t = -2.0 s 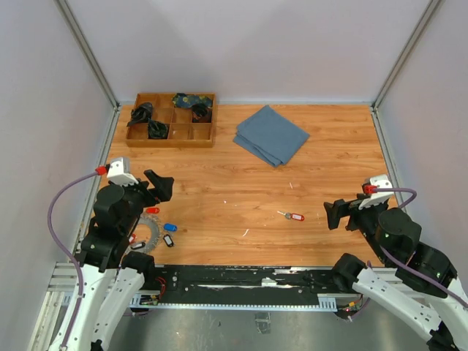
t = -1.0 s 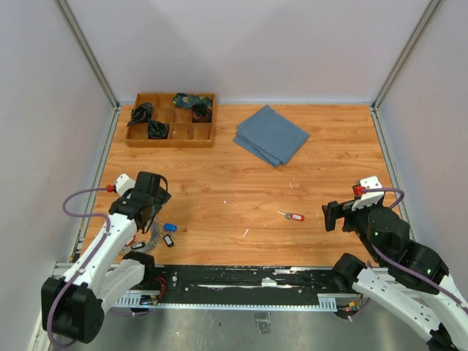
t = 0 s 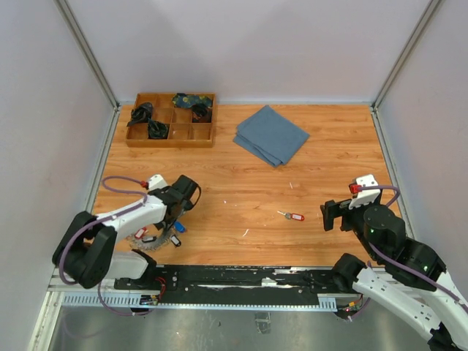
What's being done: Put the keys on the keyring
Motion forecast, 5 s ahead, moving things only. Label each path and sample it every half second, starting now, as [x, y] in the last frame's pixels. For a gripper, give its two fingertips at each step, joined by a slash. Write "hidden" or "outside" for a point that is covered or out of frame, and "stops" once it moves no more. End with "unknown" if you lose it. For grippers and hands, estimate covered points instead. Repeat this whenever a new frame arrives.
large metal keyring with coloured key tags: [152, 231] [187, 220] [219, 215] [233, 213] [233, 213] [233, 213] [233, 213] [234, 212] [240, 210] [256, 211] [277, 213]
robot's left gripper: [162, 222]/[182, 207] [224, 211]/[247, 206] [220, 191]/[245, 188] [194, 184]/[214, 182] [196, 185]/[215, 185] [196, 183]/[216, 184] [196, 183]/[216, 184] [196, 183]/[216, 184] [194, 179]/[215, 181] [188, 166]/[210, 169] [196, 169]/[213, 179]
robot's right gripper: [322, 205]/[352, 196] [322, 205]/[352, 196] [314, 204]/[343, 194] [277, 202]/[289, 198] [261, 207]/[267, 208] [256, 208]/[261, 209] [252, 208]/[256, 209] [252, 209]/[253, 209] [254, 200]/[254, 200] [238, 186]/[238, 186] [265, 188]/[265, 188]

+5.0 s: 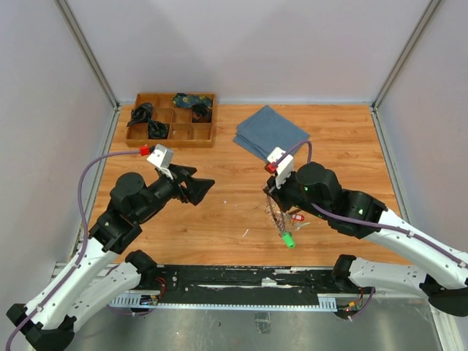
large metal keyring with coloured key tags: [278, 214] [260, 196] [265, 197] [250, 196] [241, 190] [246, 194] [255, 195] [255, 192] [249, 201] [250, 213] [253, 217]
robot's left gripper: [197, 170]/[214, 180] [211, 167]/[222, 180] [232, 169]/[237, 181] [239, 176]/[240, 180] [244, 178]/[246, 186] [245, 175]/[248, 188] [251, 174]/[253, 185] [254, 178]/[254, 178] [253, 185]/[253, 185] [251, 196]/[251, 196] [252, 203]/[252, 203]
robot's right gripper: [265, 188]/[265, 188] [262, 188]/[262, 188] [255, 176]/[255, 176] [252, 174]/[252, 173] [252, 171]/[252, 171] [252, 173]/[252, 172] [250, 173]/[250, 173] [250, 175]/[250, 174] [263, 184]/[265, 174] [268, 194]/[270, 185] [262, 206]/[262, 197]

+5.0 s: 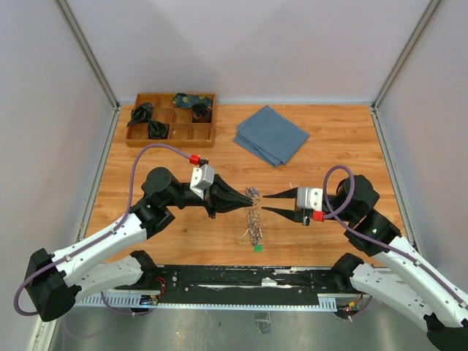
large metal keyring with coloured key tags: [253, 217] [253, 219] [253, 220] [252, 213] [259, 205] [255, 211] [248, 209] [250, 205] [252, 209] [251, 210] [249, 213]
robot's left gripper: [252, 203]/[252, 203] [252, 205]/[252, 205] [252, 205]/[252, 205] [251, 204]/[251, 206] [245, 196]/[245, 210] [248, 192]/[248, 200] [247, 189]/[248, 197] [249, 189]/[249, 197] [250, 192]/[250, 192] [248, 191]/[248, 191] [248, 197]/[248, 197]
robot's right gripper: [261, 206]/[262, 198] [255, 208]/[255, 203] [254, 208]/[254, 205] [257, 199]/[257, 198] [261, 195]/[261, 194] [258, 193]/[258, 192] [253, 192]/[253, 191] [251, 191]/[252, 191] [251, 193]/[251, 192] [260, 197]/[261, 189] [256, 203]/[257, 194]

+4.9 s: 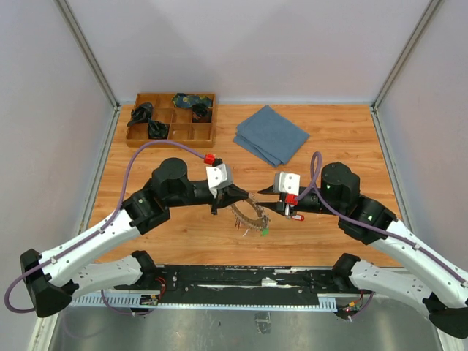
large metal keyring with coloured key tags: [249, 212] [250, 216] [252, 220] [252, 225] [254, 224] [262, 222] [264, 231] [260, 230] [256, 221] [251, 218] [252, 217]
robot's left gripper: [248, 196]/[248, 196] [251, 203]/[251, 203] [252, 206]/[252, 206] [247, 197]/[248, 206] [242, 210]/[243, 213] [235, 204]/[236, 207] [233, 203]/[234, 206] [233, 203]/[234, 206] [234, 205]/[236, 208] [240, 210]/[241, 213] [239, 204]/[241, 209]
robot's right gripper: [256, 203]/[257, 193] [254, 204]/[255, 197] [253, 206]/[254, 202] [254, 209]/[254, 209] [256, 211]/[256, 211] [271, 214]/[271, 214] [273, 221]/[273, 221] [269, 220]/[269, 220] [259, 215]/[259, 215] [253, 205]/[253, 205] [253, 203]/[253, 203]

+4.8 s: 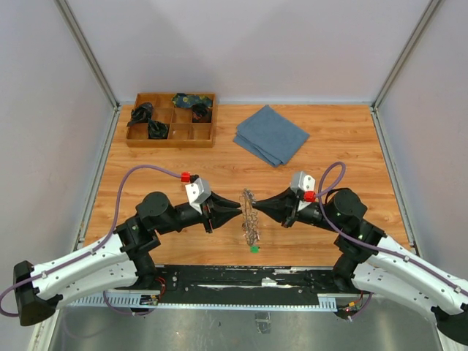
large metal keyring with coloured key tags: [250, 217] [255, 216] [257, 222] [260, 232] [258, 234] [255, 228] [247, 217] [248, 212] [247, 212] [248, 208] [252, 198]
robot's left gripper: [240, 205]/[242, 210] [228, 195]/[231, 200] [225, 194]/[229, 198] [226, 198]/[229, 202] [225, 200]/[229, 203] [226, 200]/[229, 204] [230, 198]/[233, 204] [237, 194]/[241, 202] [238, 194]/[242, 203] [239, 197]/[243, 208] [233, 186]/[241, 201]
robot's right gripper: [253, 204]/[253, 203] [255, 201]/[255, 201] [260, 211]/[261, 211] [264, 224]/[264, 224] [260, 229]/[260, 229] [254, 219]/[254, 219] [249, 203]/[249, 203] [250, 197]/[251, 197] [249, 200]/[249, 199] [249, 192]/[249, 192] [254, 178]/[255, 178]

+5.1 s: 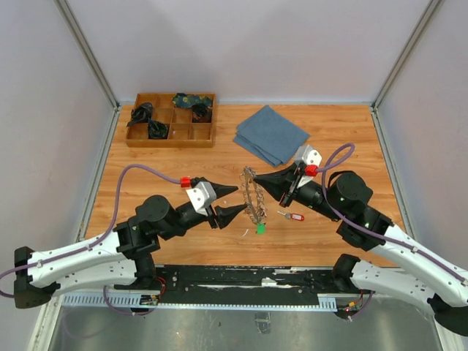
large metal keyring with coloured key tags: [253, 195] [271, 181] [262, 197] [260, 193] [262, 192] [265, 196] [263, 197] [263, 199] [259, 206] [257, 217] [258, 211]
robot's left gripper: [238, 188]/[247, 204] [245, 193]/[254, 211] [246, 191]/[252, 201] [256, 197]/[261, 206] [261, 195]/[265, 202] [264, 197]/[269, 204] [267, 199]/[269, 203] [268, 200]/[268, 200] [264, 203]/[264, 203] [255, 202]/[255, 202] [255, 202]/[255, 202]
robot's right gripper: [255, 176]/[255, 175] [269, 168]/[270, 168] [268, 173]/[268, 173] [266, 174]/[266, 174] [265, 175]/[265, 175] [265, 176]/[265, 175] [265, 176]/[265, 176] [265, 177]/[265, 177] [272, 178]/[276, 174] [276, 195]/[279, 186] [268, 208]/[269, 200]

